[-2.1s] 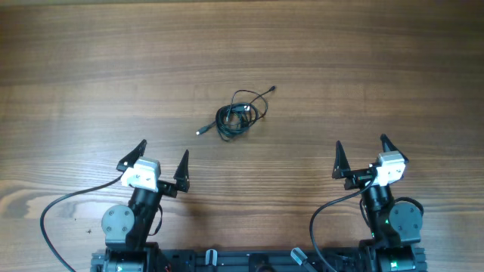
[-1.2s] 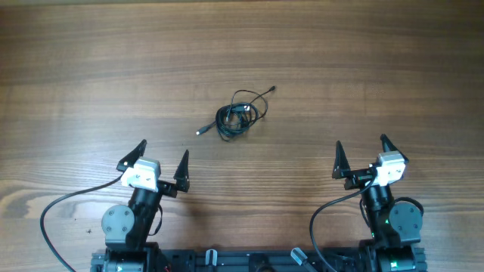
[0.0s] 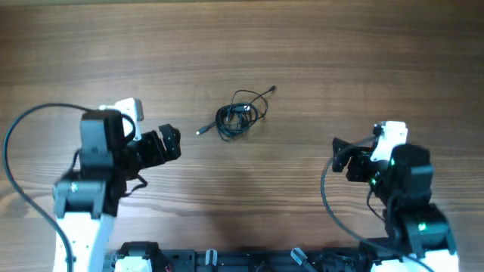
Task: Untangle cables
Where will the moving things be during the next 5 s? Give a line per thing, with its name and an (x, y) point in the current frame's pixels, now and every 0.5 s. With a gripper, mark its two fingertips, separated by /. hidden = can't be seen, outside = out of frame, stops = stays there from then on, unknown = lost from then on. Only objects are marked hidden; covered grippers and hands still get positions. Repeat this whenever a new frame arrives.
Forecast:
thick black cable: (233, 121) (233, 121) (234, 122) (233, 125) (255, 126) (278, 127) (270, 137) (261, 131) (264, 147) (263, 158) (250, 157)
thin black cable with small plugs: (244, 114) (244, 114) (247, 114) (248, 119) (264, 127) (279, 134) (274, 152) (256, 147) (237, 153) (219, 160) (203, 172)
thin black USB cable: (240, 117) (240, 117) (241, 118) (241, 122) (259, 127) (278, 131) (272, 145) (264, 142) (250, 150) (235, 157) (213, 157)
robot's left gripper: (141, 141)/(178, 133) (170, 110)/(201, 94) (224, 134)/(229, 130) (216, 140)/(229, 131) (237, 122)/(237, 122) (270, 118)/(270, 118) (241, 142)/(263, 136) (232, 140)/(255, 133) (228, 136)/(228, 136) (209, 141)/(209, 141) (195, 144)/(227, 130)
robot's right gripper: (335, 141)/(372, 144) (324, 139)/(360, 139) (324, 139)/(360, 139) (318, 136)/(351, 140) (306, 127)/(335, 132) (282, 121)/(303, 121) (291, 118)/(292, 118) (278, 122)/(278, 122) (278, 128)/(279, 128) (321, 145)/(323, 147) (306, 150)/(316, 153)

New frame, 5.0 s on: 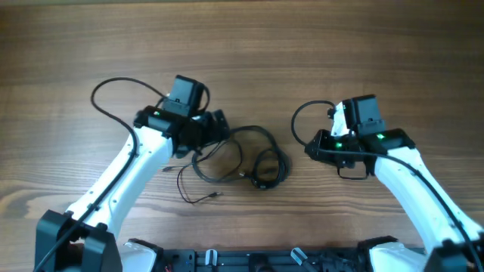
thick black cable: (250, 157) (251, 157) (256, 158) (249, 156) (247, 159) (247, 160) (245, 161) (237, 160) (225, 150) (214, 152) (212, 152)
thin black cable with small plugs: (203, 172) (205, 173) (212, 174) (198, 151) (196, 156) (195, 157) (195, 157) (195, 160) (193, 172) stops
thin black USB cable: (213, 157) (214, 159) (222, 164) (208, 132) (206, 126) (206, 125) (206, 126) (205, 129) (201, 138) stops
robot's left gripper: (195, 144)/(227, 130) (216, 177)/(250, 171) (224, 187)/(235, 180) (159, 135)/(175, 120) (226, 142)/(260, 144) (240, 146)/(257, 156) (245, 154)/(246, 154) (249, 149)/(249, 149) (222, 121)/(222, 121) (168, 124)/(170, 124) (168, 153)/(187, 145)
robot's right gripper: (306, 150)/(316, 153) (280, 161)/(298, 163) (279, 157)/(297, 160) (278, 157)/(298, 160) (288, 162)/(311, 167) (290, 161)/(316, 168) (278, 153)/(305, 160) (257, 144)/(270, 148) (259, 149)/(260, 149) (262, 141)/(275, 147) (233, 150)/(252, 143)

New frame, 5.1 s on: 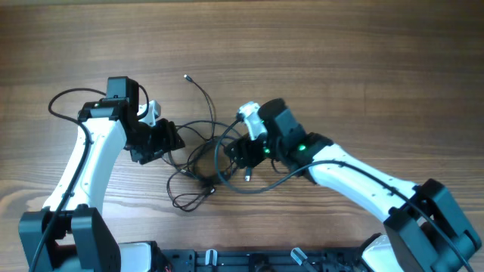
thick black cable: (212, 152) (212, 152) (213, 149) (219, 146) (227, 143) (229, 143) (230, 143) (235, 145) (241, 145) stops
thin black cable with small plugs: (195, 174) (195, 174) (204, 161) (240, 145) (276, 137) (263, 142) (267, 139) (278, 128) (287, 121) (300, 121) (312, 114)
thin black USB cable: (203, 138) (203, 138) (203, 136) (205, 135) (209, 134) (212, 133) (220, 134) (234, 138) (237, 142) stops
robot's left gripper: (165, 154)/(184, 145) (154, 155)/(176, 143) (160, 162)/(185, 148) (184, 165)/(199, 158) (186, 163)/(192, 160) (186, 163)/(193, 160) (182, 159)/(200, 151) (183, 159)/(203, 150) (228, 155)/(252, 159) (196, 154)/(229, 152) (219, 149)/(249, 146)
robot's right gripper: (226, 150)/(244, 139) (218, 153)/(227, 147) (231, 116)/(231, 115) (280, 104)/(280, 104) (393, 105)/(401, 115) (278, 132)/(293, 137) (267, 127)/(267, 127) (311, 77)/(311, 77) (299, 80)/(299, 80) (302, 92)/(302, 91) (323, 85)/(323, 85)

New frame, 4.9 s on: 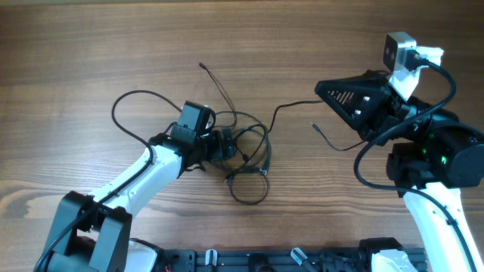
thick black cable: (241, 145) (242, 146) (243, 146) (243, 146) (243, 146) (243, 146) (243, 146) (242, 146) (230, 149) (209, 153) (203, 153)
thin black cable with small plugs: (306, 122) (327, 93) (380, 132) (403, 137) (405, 132) (409, 132) (432, 129) (440, 131) stops
thin black USB cable: (237, 142) (242, 143) (245, 144) (245, 144) (245, 144) (245, 144) (245, 144) (244, 144) (230, 146) (210, 150) (207, 150)
robot's left gripper: (203, 149)/(235, 144) (215, 156)/(245, 154) (212, 154)/(242, 150) (212, 154)/(242, 149) (212, 154)/(242, 149) (212, 154)/(242, 148) (212, 153)/(242, 148) (212, 153)/(242, 148) (176, 162)/(206, 148) (167, 150)/(192, 135) (132, 171)/(158, 146)
robot's right gripper: (318, 87)/(317, 87) (357, 27)/(357, 27) (447, 113)/(447, 113) (363, 112)/(382, 129) (356, 136)/(365, 142) (360, 140)/(360, 140) (468, 82)/(469, 82) (465, 71)/outside (307, 88)/(340, 95) (221, 143)/(249, 139) (198, 156)/(221, 154)

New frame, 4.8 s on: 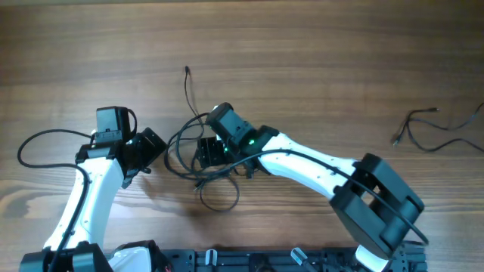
thick black cable: (203, 153) (203, 153) (225, 110) (221, 118) (217, 125) (217, 129) (206, 145) (178, 150) (182, 141) (187, 139) (188, 139)
thin black USB cable: (207, 150) (207, 150) (228, 100) (237, 105) (246, 110) (291, 119) (314, 148) (371, 124) (391, 107) (387, 109) (401, 114)
robot's left gripper: (132, 171)/(159, 146) (132, 172)/(158, 147) (151, 169)/(175, 145) (209, 137)/(232, 134) (197, 150)/(209, 148) (194, 151)/(194, 151) (159, 165)/(161, 163) (112, 178)/(113, 176) (153, 149)/(153, 149) (170, 149)/(170, 149) (170, 152)/(170, 151)
robot's right gripper: (197, 155)/(222, 151) (207, 154)/(208, 154) (231, 77)/(231, 77) (213, 72)/(213, 72) (220, 58)/(220, 58) (394, 100)/(395, 100) (456, 140)/(456, 141) outside outside (390, 73)/(411, 86) (380, 103)/(381, 103)

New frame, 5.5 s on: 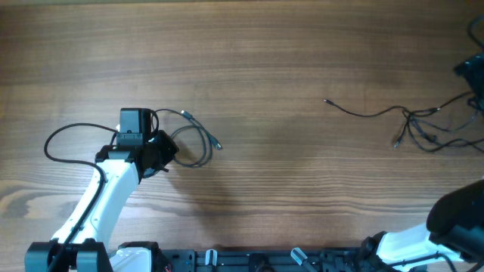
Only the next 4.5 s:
thick black cable: (188, 139) (188, 139) (188, 139) (188, 139) (188, 139) (207, 130) (206, 115) stops
thin black USB cable: (420, 118) (420, 118) (420, 118) (428, 123) (439, 128) stops
robot's left gripper: (170, 152)/(170, 151) (170, 153)/(170, 152) (170, 153)/(170, 153) (170, 153)/(171, 152) (170, 153)/(171, 152) (216, 130)/(217, 130) (168, 138)/(194, 128) (133, 159)/(160, 138) (134, 163)/(162, 142) (134, 163)/(162, 143)
robot's right gripper: (466, 72)/outside (323, 92)/(352, 87) (323, 110)/(344, 105) (358, 101)/(358, 101) outside (376, 67)/(406, 87) (233, 114)/(266, 111) (195, 145)/(226, 140) (200, 128)/(232, 120) (176, 141)/(206, 125)

